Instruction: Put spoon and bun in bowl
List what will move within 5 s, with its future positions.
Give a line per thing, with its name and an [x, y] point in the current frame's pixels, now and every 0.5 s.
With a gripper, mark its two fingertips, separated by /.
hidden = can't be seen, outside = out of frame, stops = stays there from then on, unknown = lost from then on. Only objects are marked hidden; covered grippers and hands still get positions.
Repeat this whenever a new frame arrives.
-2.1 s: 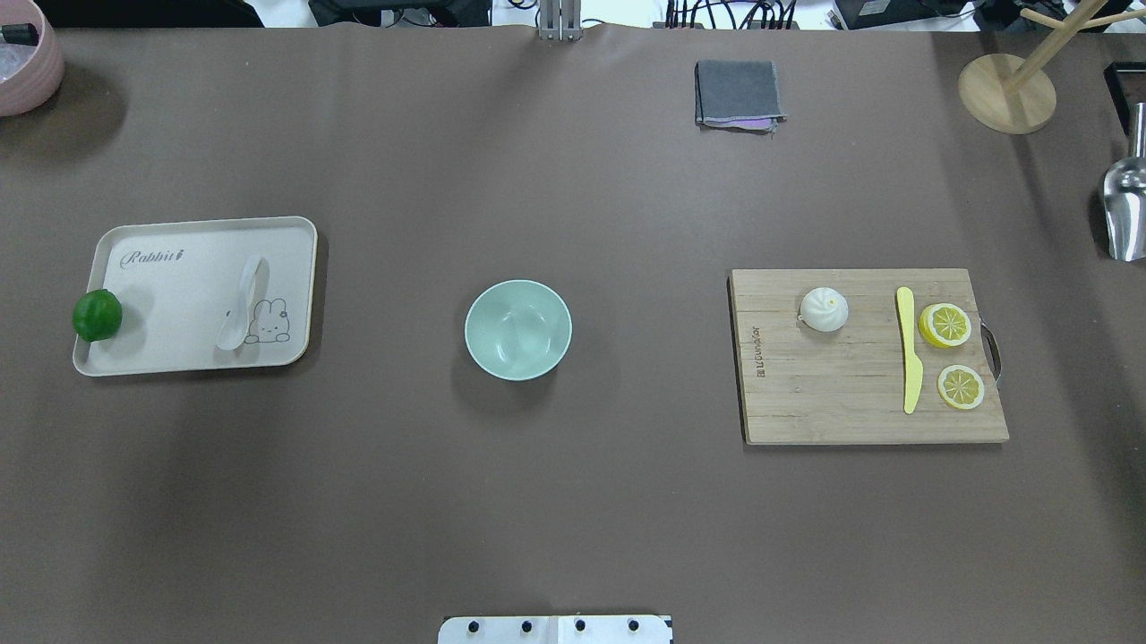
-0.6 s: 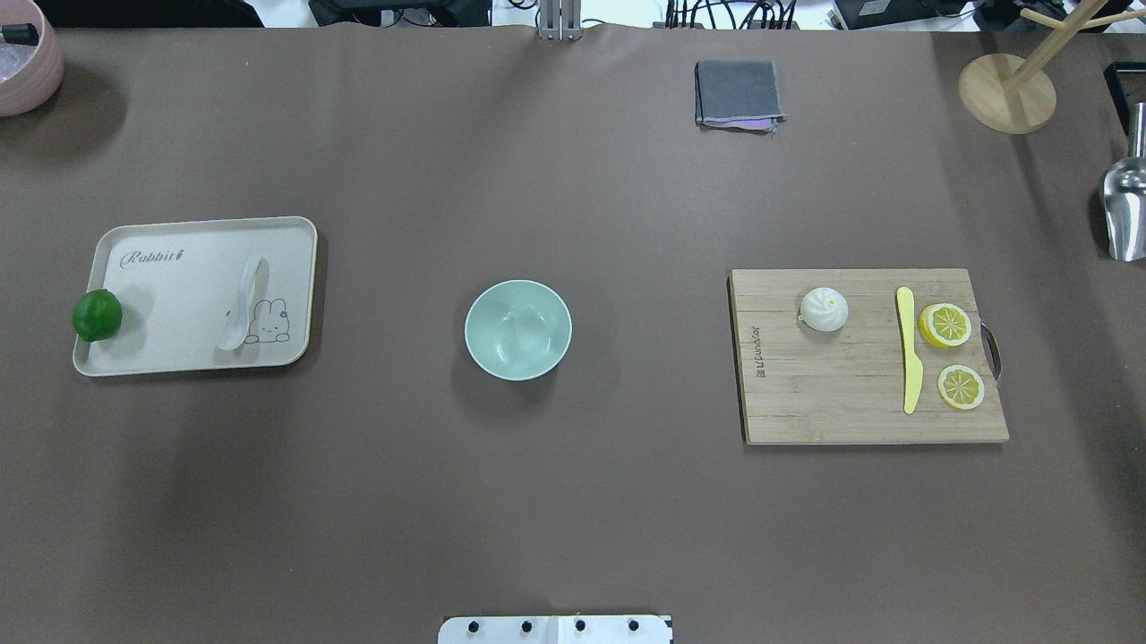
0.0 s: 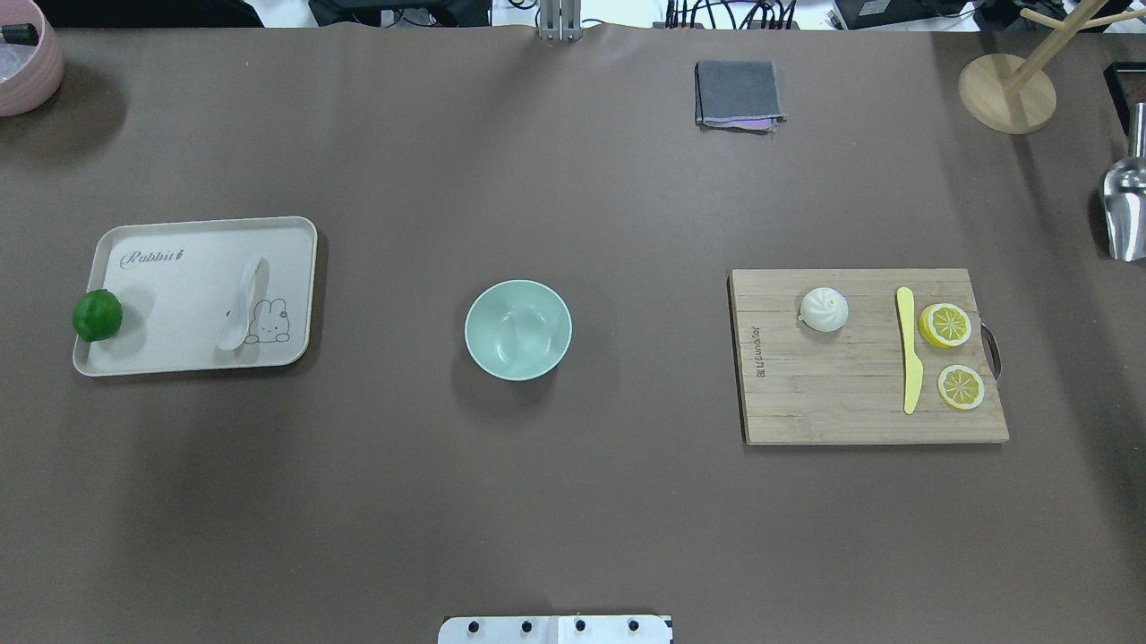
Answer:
white ceramic spoon: [238, 308] [238, 308] [238, 308] [238, 308] [238, 308] [238, 308] [259, 302] [318, 285] [398, 277] [479, 290] [511, 305]
robot's left gripper: outside outside outside [30, 223]/[100, 227] [160, 259]/[219, 263] [217, 280]/[265, 286] [240, 292]/[252, 294] [280, 269]/[292, 271] [398, 249]/[409, 250] [492, 259]/[504, 259] [508, 273]/[521, 273]
robot's right gripper: outside outside [1128, 236]/outside [1024, 237]/[1087, 236] [933, 248]/[998, 248] [896, 258]/[961, 259] [893, 260]/[958, 260] [883, 257]/[948, 256] [837, 273]/[902, 270] [827, 281]/[891, 278] [812, 285]/[875, 281]

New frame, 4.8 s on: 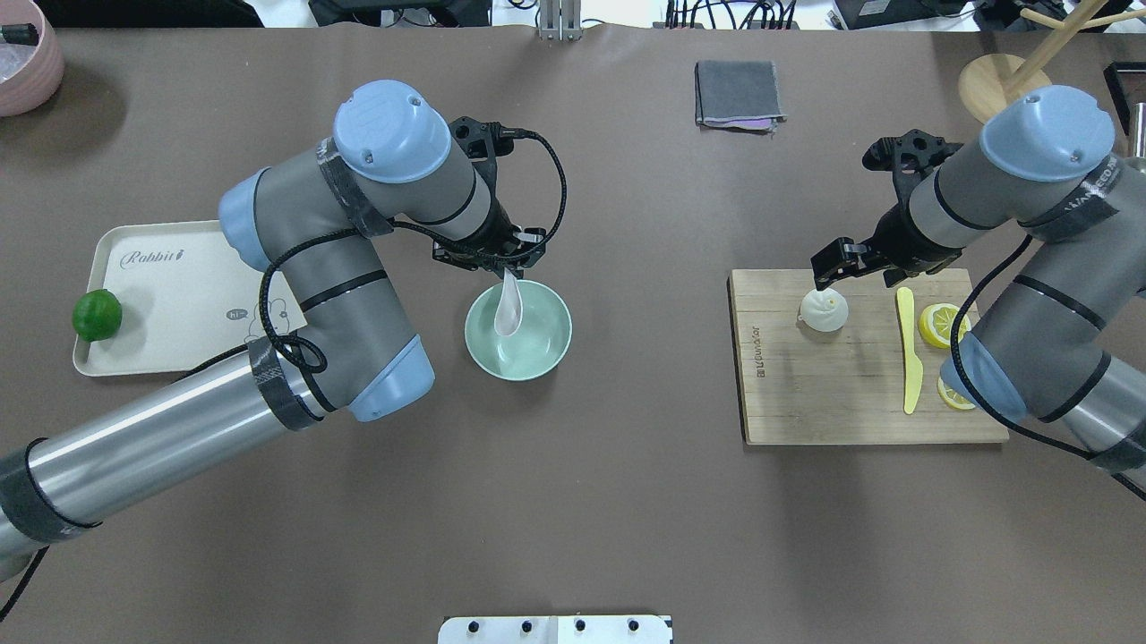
white steamed bun: [824, 310] [824, 310] [822, 310] [801, 309] [697, 293] [549, 307] [528, 343] [512, 353] stops
robot's left gripper: [506, 270]/[518, 270] [489, 271]/[540, 269] [474, 269]/[539, 267] [472, 263]/[537, 260] [339, 223]/[404, 225] [151, 184]/[214, 194] [96, 183]/[162, 192] [67, 168]/[136, 177] [20, 144]/[90, 156] outside/[17, 160] outside
robot's right gripper: [819, 282]/[883, 278] [804, 293]/[866, 288] [798, 314]/[848, 308] [803, 311]/[821, 308] [682, 290]/[698, 290] [539, 308]/[549, 309] [505, 318]/[533, 322] [550, 297]/[620, 310] [790, 212]/[862, 219] [987, 190]/[1061, 190] [1134, 180]/outside

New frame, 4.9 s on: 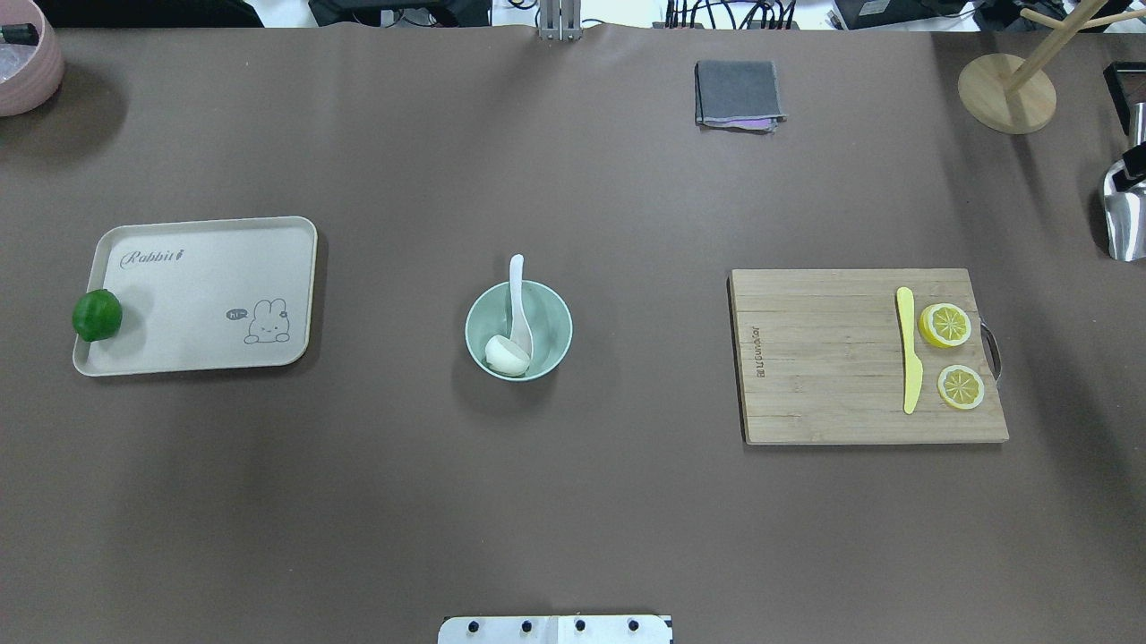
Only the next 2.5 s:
robot's right gripper: [1120, 181]/outside outside outside outside outside outside

